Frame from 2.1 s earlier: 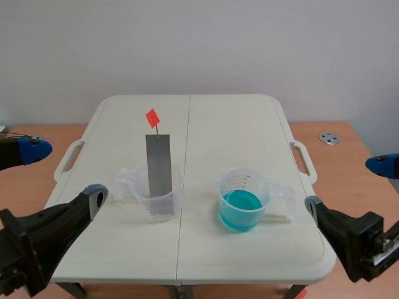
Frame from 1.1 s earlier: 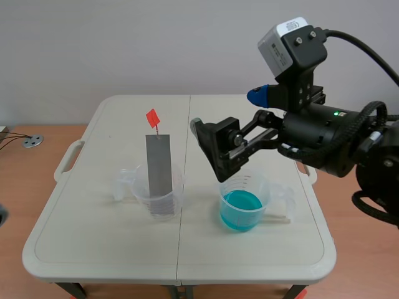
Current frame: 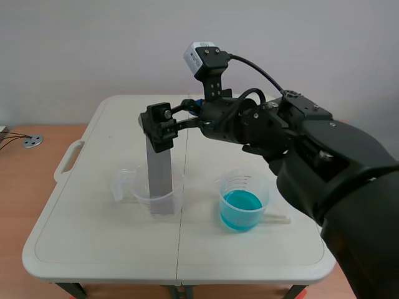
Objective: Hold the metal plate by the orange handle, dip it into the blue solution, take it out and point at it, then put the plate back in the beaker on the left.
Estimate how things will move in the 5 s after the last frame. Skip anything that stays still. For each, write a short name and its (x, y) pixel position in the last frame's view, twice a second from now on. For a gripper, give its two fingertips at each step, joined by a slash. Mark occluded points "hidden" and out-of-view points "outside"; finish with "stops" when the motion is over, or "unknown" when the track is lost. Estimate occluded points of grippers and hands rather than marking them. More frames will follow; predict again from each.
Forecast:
metal plate with orange handle: (160, 171) (160, 171) (160, 171) (160, 171) (157, 171) (154, 169) (145, 161) (139, 142) (145, 126) (160, 113) (208, 107)
robot's right gripper: (145, 118)/(189, 109) (127, 113)/(170, 107) (120, 122)/(162, 117) (128, 120)/(156, 117) (139, 117)/(146, 116) (141, 113)/(142, 113) (118, 108)/(119, 108) (110, 97)/(111, 96) (110, 67)/(112, 66) (123, 49)/(124, 47) (199, 23)/(200, 22)

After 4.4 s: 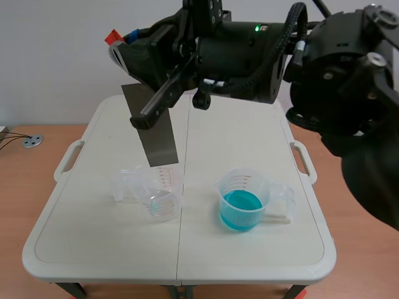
metal plate with orange handle: (150, 114) (198, 108) (246, 102) (266, 111) (267, 111) (267, 111) (268, 112) (268, 111) (269, 111) (264, 115) (264, 134)
robot's left gripper: outside outside outside (96, 179)/(96, 179) (165, 170)/(165, 170) (191, 168)/(191, 168) (190, 160)/(190, 160) (187, 159)/(187, 159) (61, 131)/(61, 131) outside outside
robot's right gripper: (118, 51)/(119, 50) (178, 25)/(180, 24) (243, 20)/(244, 19) (263, 36)/(264, 35) (266, 39)/(267, 38) (266, 38)/(267, 38) (266, 40)/(267, 39) (266, 40)/(267, 39) (266, 39)/(267, 38) (265, 46)/(266, 46) (264, 70)/(265, 69)

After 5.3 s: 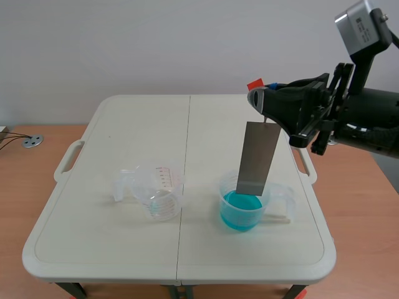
metal plate with orange handle: (257, 151) (245, 179) (245, 187) (246, 187) (246, 187) (246, 187) (244, 186) (246, 169) (254, 154) (254, 133) (254, 117)
robot's right gripper: (253, 96)/(254, 96) (239, 134)/(240, 134) (234, 148)/(235, 147) (234, 148)/(234, 148) (234, 148)/(234, 148) (234, 148)/(234, 148) (231, 145)/(232, 144) (233, 125)/(234, 125) (240, 102)/(241, 101) (248, 66)/(249, 66) (240, 44)/(240, 44)

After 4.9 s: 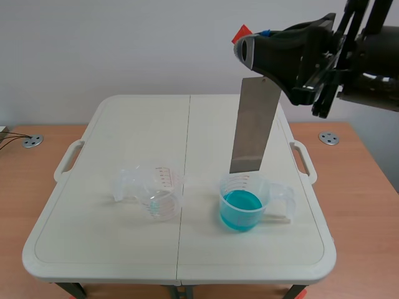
metal plate with orange handle: (254, 117) (254, 115) (254, 113) (254, 113) (255, 112) (256, 112) (256, 105) (243, 84) (209, 70) (176, 76) (144, 87)
robot's left gripper: outside (56, 154)/(56, 154) (143, 157)/(143, 157) (192, 166)/(192, 166) (196, 163)/(196, 163) (192, 160)/(192, 160) (81, 163)/(81, 163) outside outside outside outside
robot's right gripper: (241, 48)/(242, 47) (239, 44)/(240, 44) (238, 40)/(239, 40) (238, 42)/(239, 41) (238, 42)/(239, 41) (238, 41)/(239, 40) (239, 35)/(240, 35) (229, 1)/(230, 1) outside outside (102, 12)/(104, 11)

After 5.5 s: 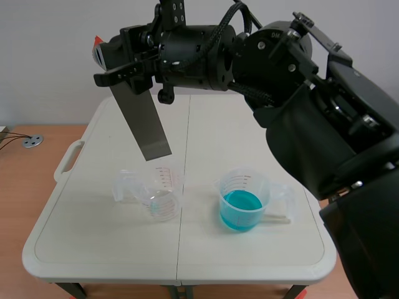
metal plate with orange handle: (139, 114) (139, 143) (141, 156) (144, 166) (146, 177) (145, 188) (147, 189) (155, 180) (161, 176) (167, 174) (170, 173)
robot's left gripper: outside outside outside outside outside outside outside outside outside outside outside/(48, 219)
robot's right gripper: (101, 55)/(102, 54) (111, 92)/(112, 92) (122, 108)/(124, 107) (132, 117)/(133, 117) (114, 145)/(115, 145) (115, 147)/(116, 146) (104, 154)/(144, 139) (141, 115)/(180, 106) (146, 96)/(185, 88) (165, 82)/(203, 75) (195, 83)/(244, 61)

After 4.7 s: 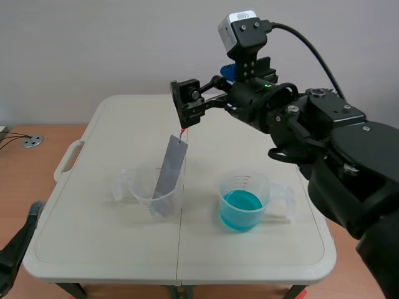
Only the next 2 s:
robot's left gripper: outside/(23, 194) outside/(58, 231) (37, 184)/(109, 237) (39, 177)/(111, 231) (40, 177)/(112, 231)
robot's right gripper: (174, 85)/(220, 73) (210, 118)/(258, 91) (250, 162)/(306, 132) (258, 211)/(319, 170) (259, 214)/(319, 173)

